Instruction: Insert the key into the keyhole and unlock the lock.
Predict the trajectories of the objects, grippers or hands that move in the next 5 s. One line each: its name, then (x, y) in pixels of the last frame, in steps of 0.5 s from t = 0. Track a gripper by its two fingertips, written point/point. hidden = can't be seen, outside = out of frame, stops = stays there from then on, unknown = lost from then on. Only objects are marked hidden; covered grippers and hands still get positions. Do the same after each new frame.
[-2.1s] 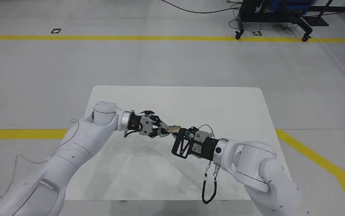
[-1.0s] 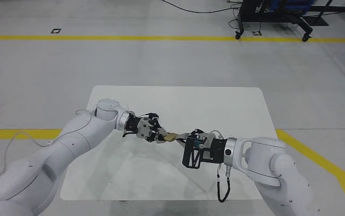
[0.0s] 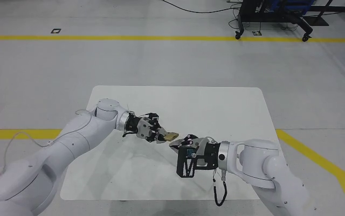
brass padlock: (169, 136) (169, 132) (172, 136) (167, 138) (163, 140) (163, 140) (166, 140) stops
small silver key: (170, 145) (170, 146) (188, 133) (180, 138) (172, 143) (168, 146) stops
robot's left gripper: (171, 137)/(171, 136) (169, 135)/(169, 134) (171, 139)/(172, 139) (168, 149)/(168, 149) (168, 143)/(168, 142) (168, 138)/(168, 138) (174, 138)/(174, 138) (175, 138)/(175, 138) stops
robot's right gripper: (170, 146)/(170, 146) (169, 148)/(169, 148) (187, 135)/(188, 134) (174, 138)/(174, 138) (169, 147)/(169, 146) (174, 144)/(174, 143) (166, 150)/(166, 149) (167, 144)/(167, 144) stops

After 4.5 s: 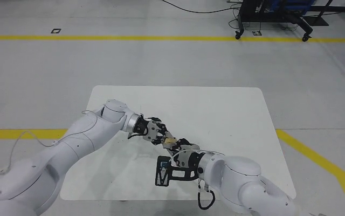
brass padlock: (169, 140) (169, 140) (169, 140) (168, 139) (167, 137) (166, 131) (165, 126) (165, 124) (165, 124) (164, 118) (163, 115)
small silver key: (166, 147) (166, 147) (165, 146) (165, 145) (165, 143) (167, 137) (168, 131) (169, 130) (169, 129) (169, 123) (169, 121)
robot's left gripper: (176, 140)/(177, 140) (176, 140)/(176, 140) (176, 141)/(176, 140) (176, 140)/(176, 140) (174, 138)/(174, 137) (169, 126)/(169, 126) (171, 125)/(171, 124) (171, 121)/(171, 121) (171, 124)/(171, 124) (166, 112)/(166, 111) (167, 111)/(167, 111)
robot's right gripper: (167, 146)/(167, 145) (166, 146)/(166, 145) (167, 144)/(167, 144) (167, 143)/(167, 143) (164, 150)/(166, 136) (165, 163)/(172, 123) (163, 169)/(170, 133) (164, 141)/(164, 141) (168, 130)/(168, 130) (165, 139)/(170, 125) (158, 143)/(179, 115)

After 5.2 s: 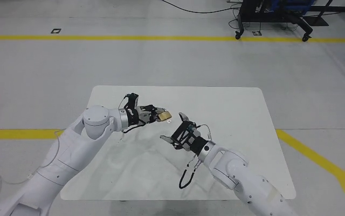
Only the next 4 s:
brass padlock: (163, 116) (162, 117) (163, 115) (164, 114) (168, 123) (172, 132) (175, 148) (179, 144) (187, 144)
small silver key: (169, 121) (168, 122) (170, 120) (171, 119) (174, 130) (176, 140) (175, 157) (178, 153) (189, 152)
robot's left gripper: (166, 111)/(166, 111) (165, 112)/(165, 112) (165, 112)/(165, 112) (165, 112)/(165, 112) (164, 110)/(164, 110) (166, 114)/(167, 114) (176, 144)/(176, 144) (178, 142)/(184, 142) (164, 112)/(193, 104)
robot's right gripper: (160, 139)/(181, 113) (163, 131)/(174, 118) (166, 124)/(169, 121) (170, 118)/(170, 118) (171, 121)/(173, 119) (210, 110)/(219, 101) stops

